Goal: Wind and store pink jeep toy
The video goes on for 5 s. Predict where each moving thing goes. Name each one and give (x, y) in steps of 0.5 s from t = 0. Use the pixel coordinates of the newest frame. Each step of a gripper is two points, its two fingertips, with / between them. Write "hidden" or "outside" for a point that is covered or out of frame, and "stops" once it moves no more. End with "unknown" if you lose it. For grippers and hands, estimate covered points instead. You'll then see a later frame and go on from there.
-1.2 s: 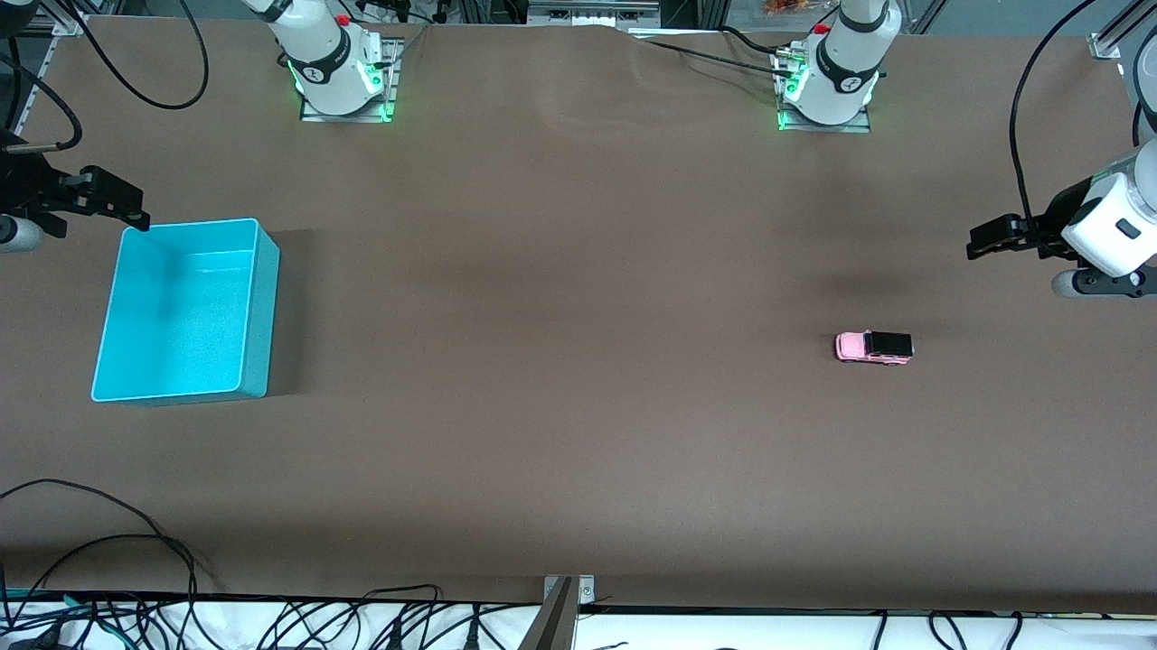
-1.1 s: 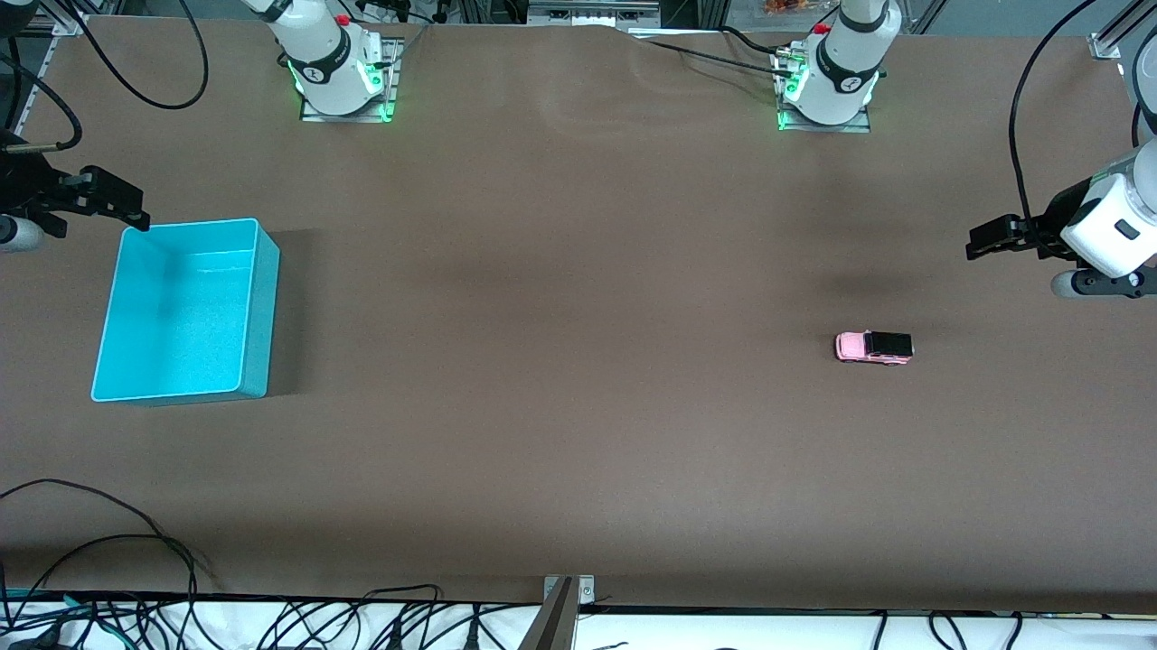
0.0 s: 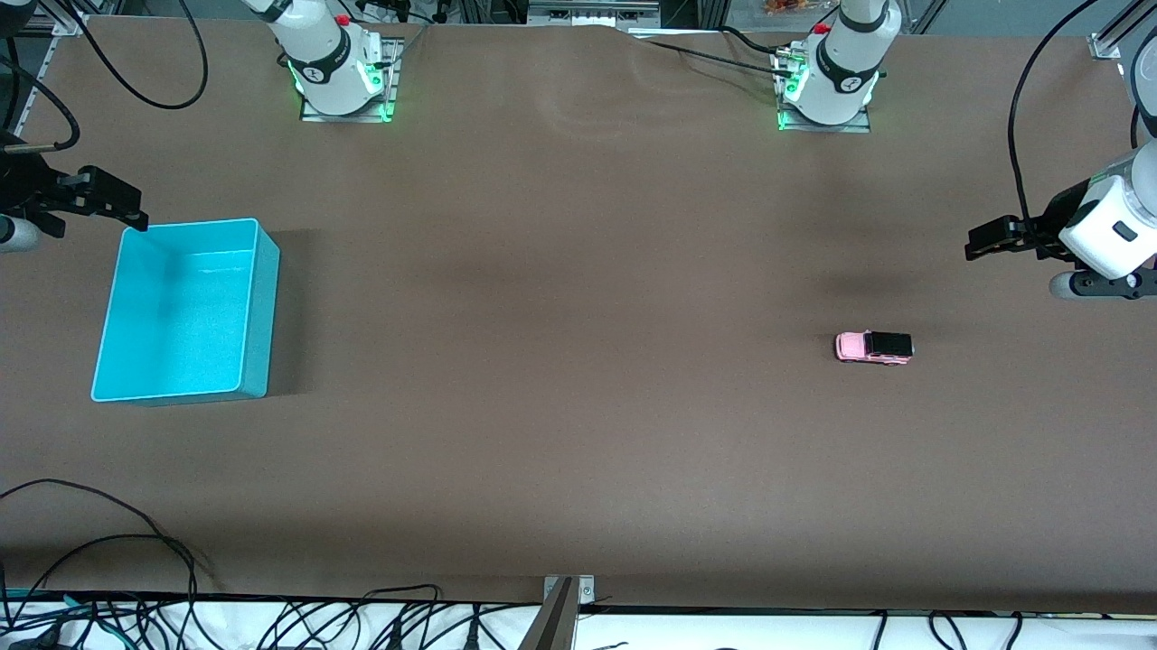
right gripper: (965, 258)/(969, 240) (966, 260)/(969, 243) (967, 262)/(969, 245) (967, 264)/(969, 247) (967, 264)/(969, 247) (966, 268)/(967, 253) (964, 290)/(959, 277) (964, 305)/(956, 291) (955, 350)/(973, 298) (947, 368)/(948, 305) (915, 370)/(911, 312)

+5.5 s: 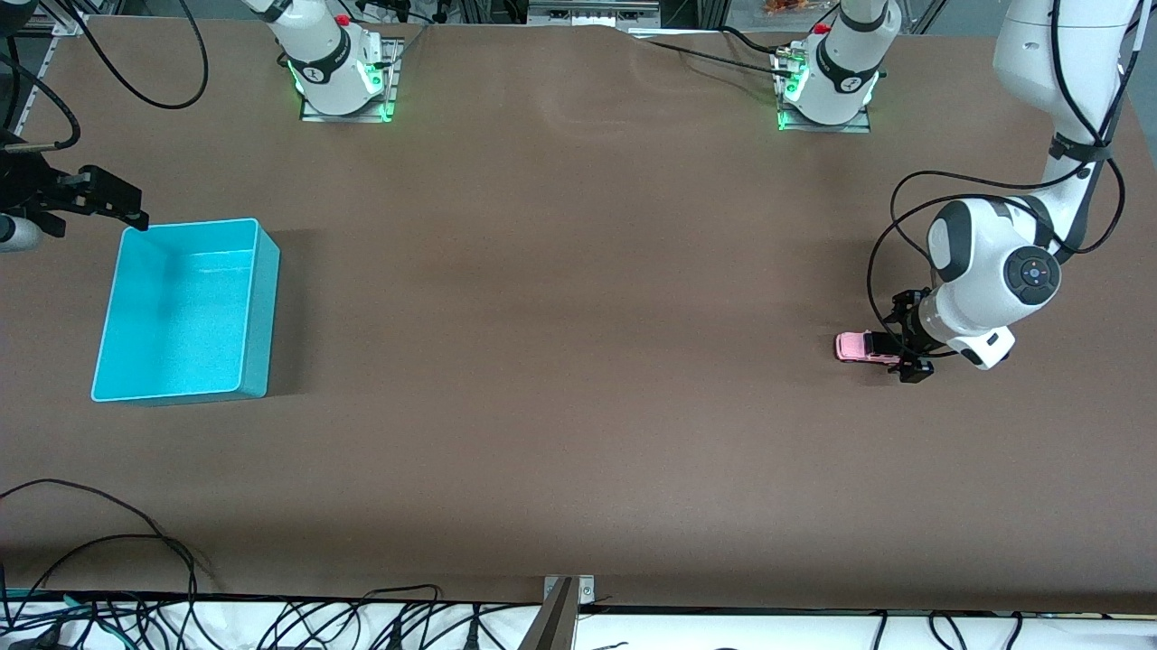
pink toy jeep with black roof: (873, 347) (873, 347) (859, 351) (825, 351) (779, 339) (788, 341) (825, 346) (865, 349) (892, 351) (917, 352) (890, 350)
right gripper: (893, 370)/(890, 320) (890, 365)/(888, 330) (875, 368)/(872, 334) (841, 367)/(838, 333) (794, 356)/(792, 323) (803, 357)/(800, 324) (840, 362)/(837, 329) (879, 365)/(877, 333) (907, 367)/(905, 334) (931, 368)/(929, 336) (940, 377)/(935, 323)

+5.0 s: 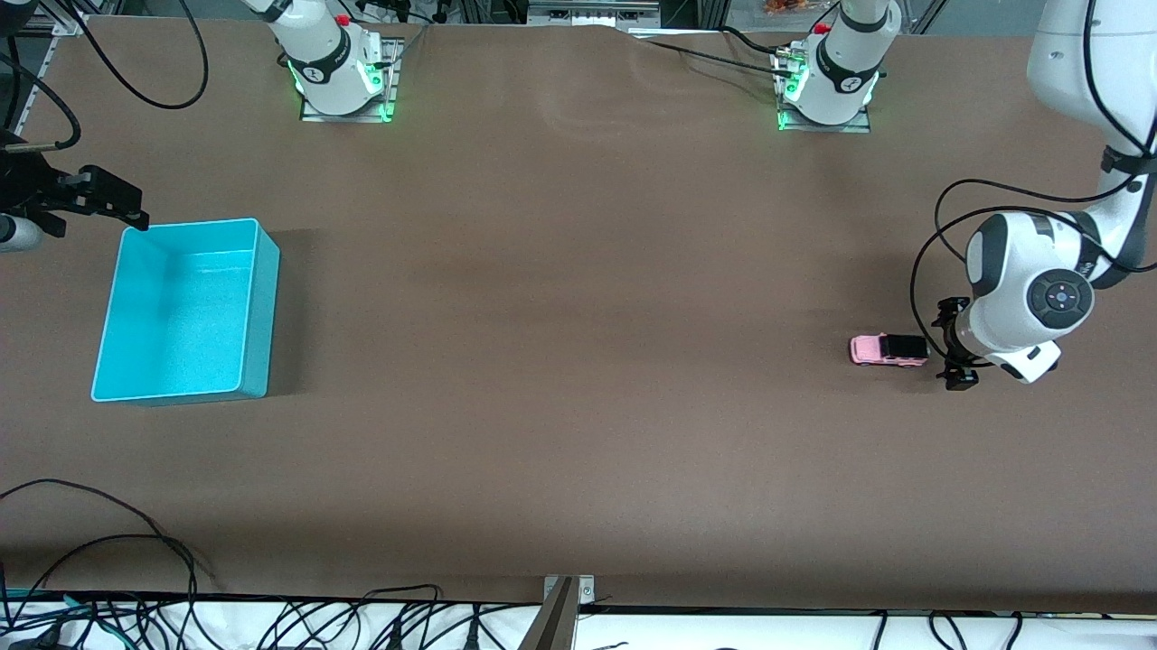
pink toy jeep with black roof: (890, 350) (805, 346) (685, 339) (526, 330) (371, 318) (307, 312) stops
right gripper: (940, 377)/(935, 323) (955, 380)/(956, 319) (977, 383)/(985, 347) (992, 373)/(984, 359) (985, 360)/(982, 340) (991, 338)/(991, 316) (973, 324)/(974, 302) (953, 313)/(955, 291) (963, 312)/(964, 290) (968, 307)/(969, 285) (975, 300)/(976, 277)

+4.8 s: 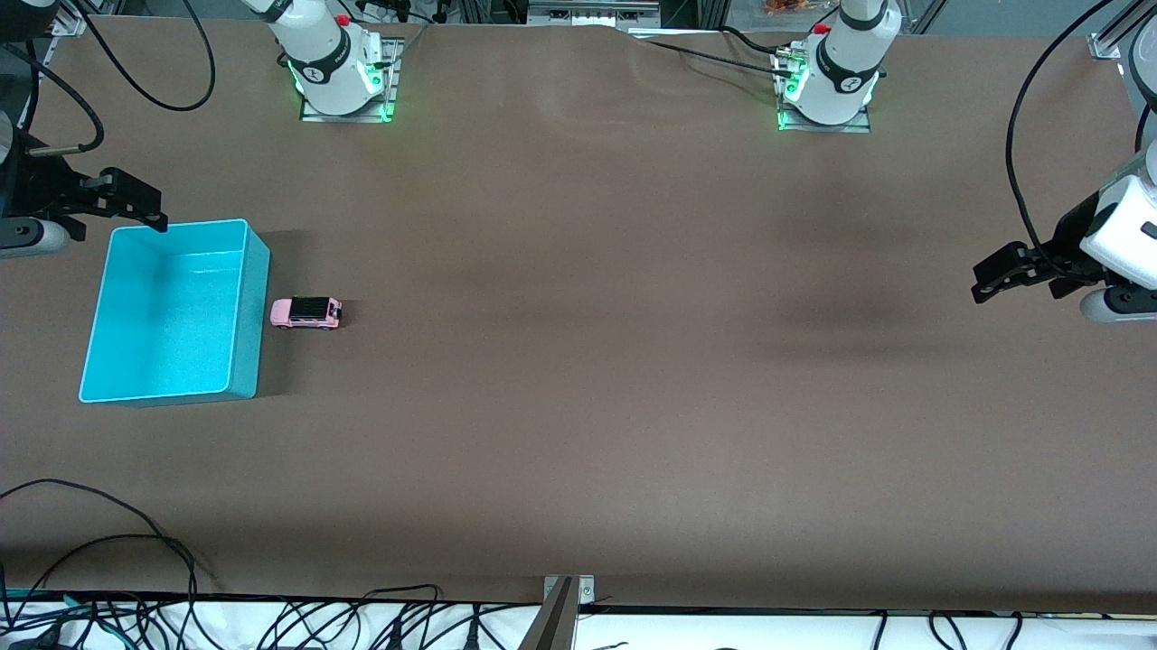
left gripper: (166, 231)/(161, 211) (174, 231)/(168, 213) (183, 231)/(177, 213) (188, 231)/(183, 215) (204, 246)/(201, 229) (244, 274)/(242, 258) (289, 280)/(289, 265) (298, 298)/(300, 283) (307, 321)/(307, 298) (309, 332)/(313, 294) (308, 334)/(311, 298)

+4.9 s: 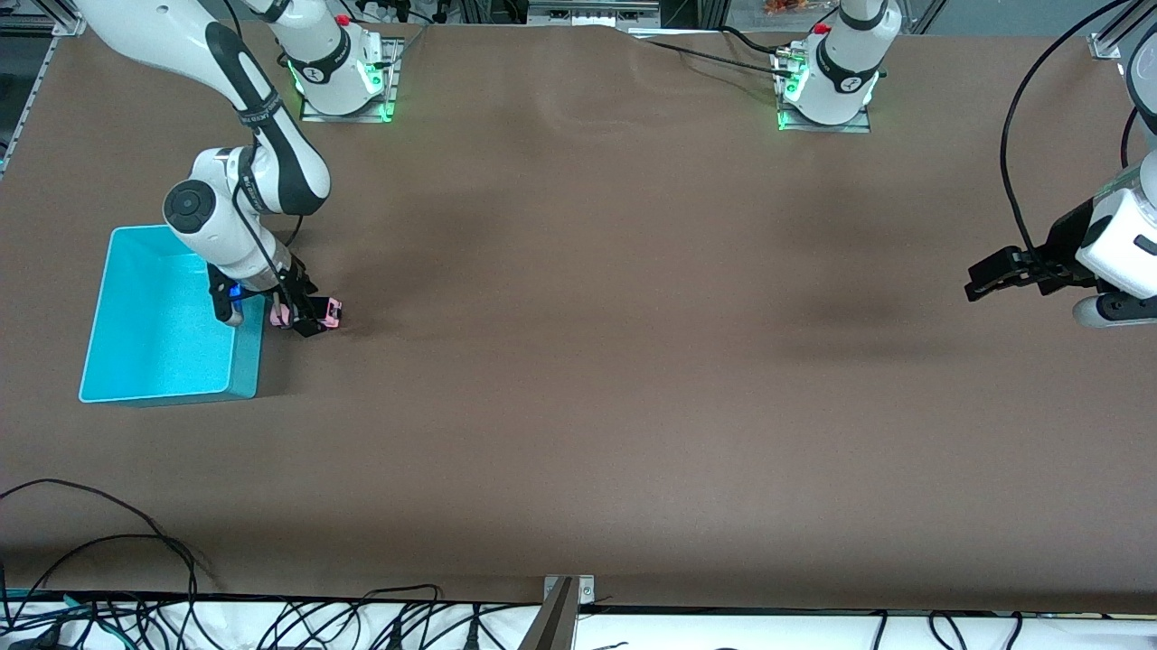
pink toy jeep with black roof: (307, 312) (302, 321) (275, 323) (257, 314) (200, 303) (172, 294) (180, 296) stops
left gripper: (309, 334)/(313, 296) (306, 336)/(306, 305) (284, 334)/(278, 307) (277, 320)/(264, 296) (222, 300)/(201, 285) (193, 283)/(166, 278) (198, 288)/(171, 281) (202, 292)/(175, 283) (208, 291)/(177, 279) (196, 293)/(176, 276) (180, 290)/(171, 272)

